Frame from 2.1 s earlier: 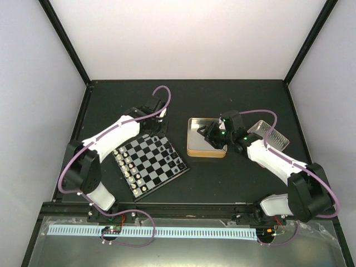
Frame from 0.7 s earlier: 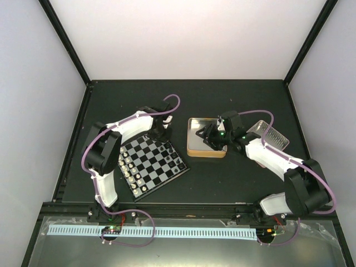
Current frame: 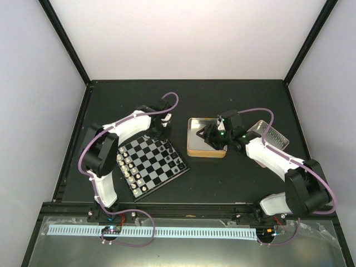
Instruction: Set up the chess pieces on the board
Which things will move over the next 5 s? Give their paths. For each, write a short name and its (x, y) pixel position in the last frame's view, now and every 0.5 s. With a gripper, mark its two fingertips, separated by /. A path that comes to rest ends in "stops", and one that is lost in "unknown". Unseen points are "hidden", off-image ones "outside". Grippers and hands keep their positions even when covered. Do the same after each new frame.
left gripper: (155, 139)/(162, 141) (151, 134)/(159, 137) (146, 123)/(144, 139) (148, 120)/(144, 138) (149, 120)/(145, 137) (151, 120)/(146, 137) (152, 120)/(147, 137) (153, 120)/(149, 137) (154, 121)/(150, 137) (157, 122)/(152, 137) (160, 124)/(155, 138)
right gripper: (196, 133)/(205, 141) (193, 120)/(195, 126) (195, 120)/(198, 127) (196, 122)/(202, 128) (197, 121)/(203, 127) (202, 123)/(207, 128) (209, 128)/(214, 130) (214, 133)/(221, 134) (214, 133)/(221, 135) (202, 122)/(208, 126) (194, 125)/(198, 133)

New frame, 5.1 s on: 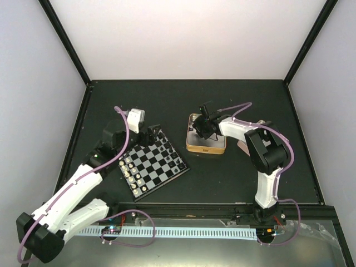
left gripper: (160, 125)/(156, 139) (158, 125)/(153, 139) (157, 124)/(152, 139) (157, 124)/(152, 139) (157, 124)/(152, 139) (157, 124)/(152, 139) (157, 124)/(152, 139) (156, 123)/(152, 139) (156, 123)/(151, 139) (149, 122)/(146, 138) (134, 118)/(135, 137)
right gripper: (192, 126)/(196, 133) (191, 126)/(194, 133) (190, 125)/(192, 132) (192, 128)/(195, 133) (193, 131)/(197, 134) (194, 133)/(199, 135) (196, 131)/(200, 132) (195, 130)/(200, 131) (195, 129)/(200, 130) (183, 133)/(188, 134) (156, 146)/(161, 149)

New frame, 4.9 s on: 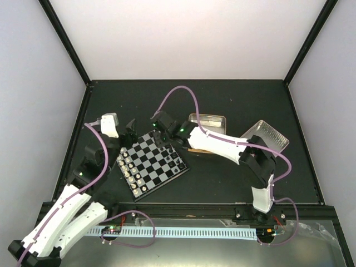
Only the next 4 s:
left gripper: (135, 118)/(135, 137) (131, 118)/(133, 137) (131, 118)/(133, 137) (131, 118)/(133, 137) (131, 118)/(133, 137) (134, 119)/(135, 138) (133, 127)/(131, 146) (110, 137)/(111, 154) (67, 145)/(91, 147)
right gripper: (156, 145)/(161, 147) (156, 158)/(161, 159) (157, 160)/(162, 161) (157, 160)/(162, 161) (156, 157)/(162, 160) (162, 149)/(168, 151) (200, 128)/(202, 144) (247, 130)/(245, 150) (277, 136)/(271, 159)

